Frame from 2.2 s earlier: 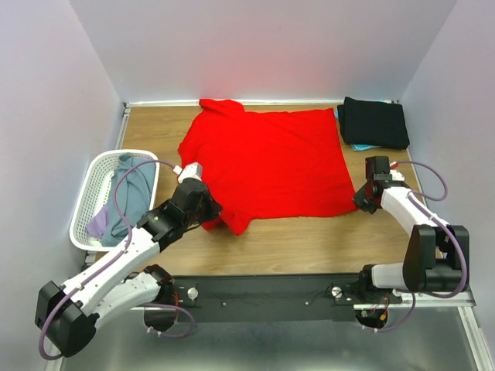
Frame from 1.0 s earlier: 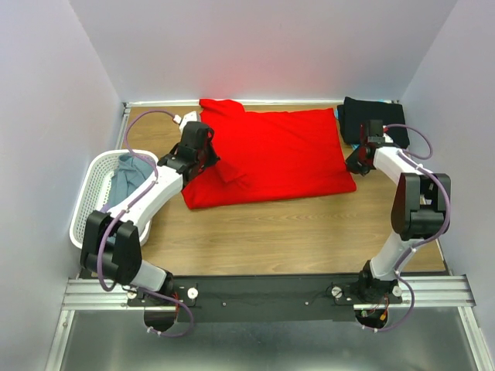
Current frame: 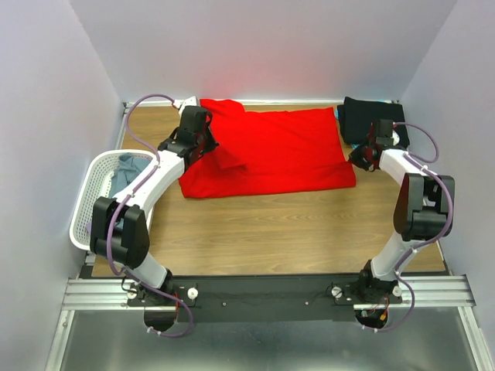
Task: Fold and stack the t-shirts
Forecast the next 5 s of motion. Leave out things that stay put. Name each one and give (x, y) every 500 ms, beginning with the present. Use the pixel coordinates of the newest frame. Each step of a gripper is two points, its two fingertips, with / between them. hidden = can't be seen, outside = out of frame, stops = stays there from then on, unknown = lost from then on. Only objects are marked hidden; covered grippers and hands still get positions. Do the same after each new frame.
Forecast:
red t-shirt: (265, 151) (265, 150) (264, 150) (264, 150) (264, 150) (264, 150) (264, 150) (263, 151) (264, 153) (266, 165) (266, 165)
robot's left gripper: (212, 141)/(212, 141) (208, 141)/(208, 141) (203, 140)/(203, 140) (200, 139)/(200, 139) (204, 137)/(210, 134) (199, 151)/(200, 151) (197, 182)/(197, 182) (191, 186)/(191, 186) (188, 188)/(188, 188) (183, 199)/(183, 199) (180, 185)/(181, 184)
robot's right gripper: (350, 160)/(350, 160) (349, 155)/(349, 155) (347, 152)/(347, 152) (345, 148)/(345, 148) (339, 140)/(348, 149) (311, 141)/(324, 149) (260, 155)/(274, 156) (307, 160)/(321, 164) (317, 173)/(331, 179) (323, 195)/(337, 204) (319, 193)/(333, 201)

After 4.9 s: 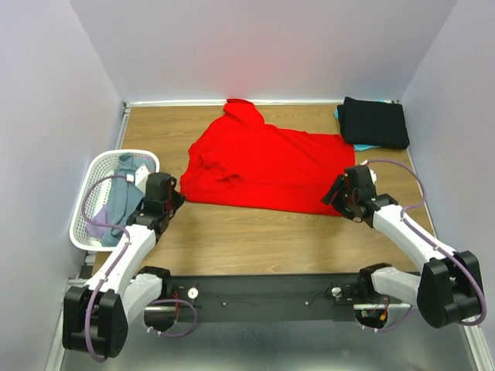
robot's left gripper: (180, 193)/(180, 193) (196, 172)/(202, 168) (203, 165)/(211, 161) (206, 165)/(214, 160) (214, 155)/(221, 151) (228, 148)/(235, 145) (211, 150)/(219, 145) (209, 173)/(222, 165) (228, 158)/(237, 153) (244, 149)/(249, 147) (212, 166)/(213, 166)
robot's right gripper: (323, 200)/(337, 208) (310, 187)/(325, 193) (308, 186)/(323, 191) (308, 184)/(322, 189) (308, 184)/(322, 189) (308, 186)/(323, 191) (309, 187)/(324, 191) (309, 187)/(324, 192) (309, 187)/(324, 191) (308, 187)/(323, 191) (277, 171)/(290, 173)

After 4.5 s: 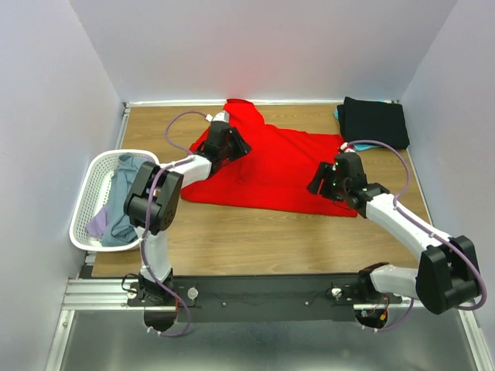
red t-shirt: (266, 165) (266, 165) (266, 165) (265, 173) (263, 182) (261, 191) stops
robot's left gripper: (244, 149)/(249, 147) (212, 166)/(213, 166) (212, 181)/(212, 181) (210, 185)/(210, 185) (204, 199)/(204, 199) (200, 212)/(200, 212) (196, 172)/(198, 170) (200, 173)/(202, 171) (203, 172)/(205, 171) (205, 172)/(206, 171) (208, 168)/(209, 168)
robot's right gripper: (308, 187)/(323, 191) (277, 171)/(290, 173) (295, 182)/(309, 185) (304, 191)/(319, 196) (303, 203)/(318, 209) (302, 222)/(316, 229) (270, 178)/(283, 182) (241, 180)/(251, 182) (234, 187)/(242, 188) (239, 186)/(239, 186) (242, 187)/(242, 187)

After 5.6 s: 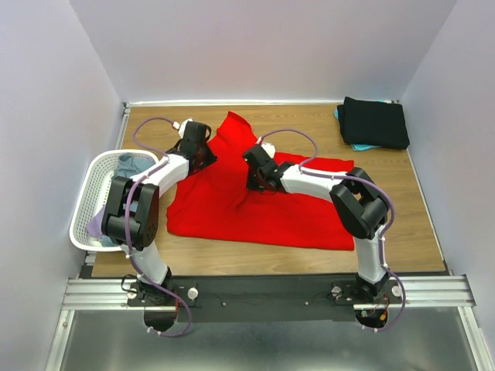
robot's left gripper: (211, 160)/(213, 158) (210, 103)/(218, 101) (210, 104)/(220, 105) (212, 123)/(220, 124) (215, 129)/(222, 130) (219, 131)/(219, 131) (219, 125)/(219, 125) (220, 110)/(220, 110) (220, 110)/(220, 110) (221, 111)/(221, 111) (221, 117)/(221, 117)
robot's right gripper: (247, 186)/(249, 186) (262, 160)/(276, 162) (288, 151)/(302, 155) (294, 154)/(308, 158) (299, 156)/(312, 160) (308, 151)/(321, 156) (331, 152)/(343, 159) (340, 159)/(350, 165) (348, 155)/(357, 161) (349, 157)/(353, 160) (351, 158)/(351, 158)

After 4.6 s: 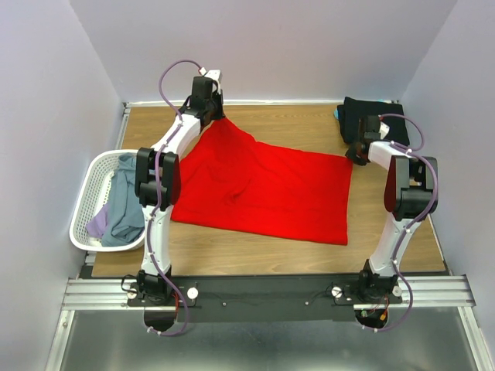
red t-shirt: (258, 186) (258, 187) (258, 187) (257, 193) (256, 197) (256, 200) stops
robot's left gripper: (221, 111)/(221, 111) (220, 119)/(220, 119) (209, 119)/(209, 119) (201, 139)/(201, 139) (195, 152)/(195, 152) (192, 167)/(192, 167) (193, 176)/(193, 176) (193, 170)/(195, 169) (208, 176)/(216, 172) (185, 181)/(194, 174) (182, 182)/(191, 174)
robot's right gripper: (350, 158)/(353, 159) (352, 154)/(352, 154) (351, 158)/(351, 158) (353, 170)/(353, 170) (355, 179)/(355, 179) (352, 191)/(352, 191) (347, 191)/(354, 197) (331, 192)/(338, 197) (276, 169)/(284, 171) (248, 170)/(255, 170) (240, 173)/(247, 173)

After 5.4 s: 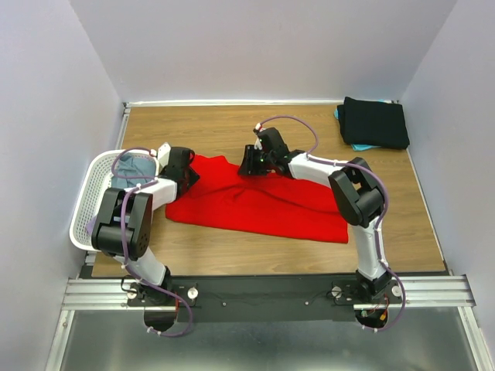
robot's left gripper: (189, 179)/(193, 175) (191, 172)/(191, 172) (189, 163)/(189, 163) (189, 165)/(189, 165) (190, 170)/(190, 170) (190, 167)/(190, 167) (190, 183)/(194, 180) (185, 178)/(190, 174) stops
robot's right gripper: (238, 174)/(245, 174) (237, 175)/(244, 175) (238, 182)/(245, 182) (237, 185)/(244, 185) (242, 193)/(242, 193) (242, 193)/(242, 193) (241, 192)/(243, 192) (231, 176)/(236, 175) (219, 168)/(224, 168) (216, 164)/(222, 163) (218, 165)/(219, 165)

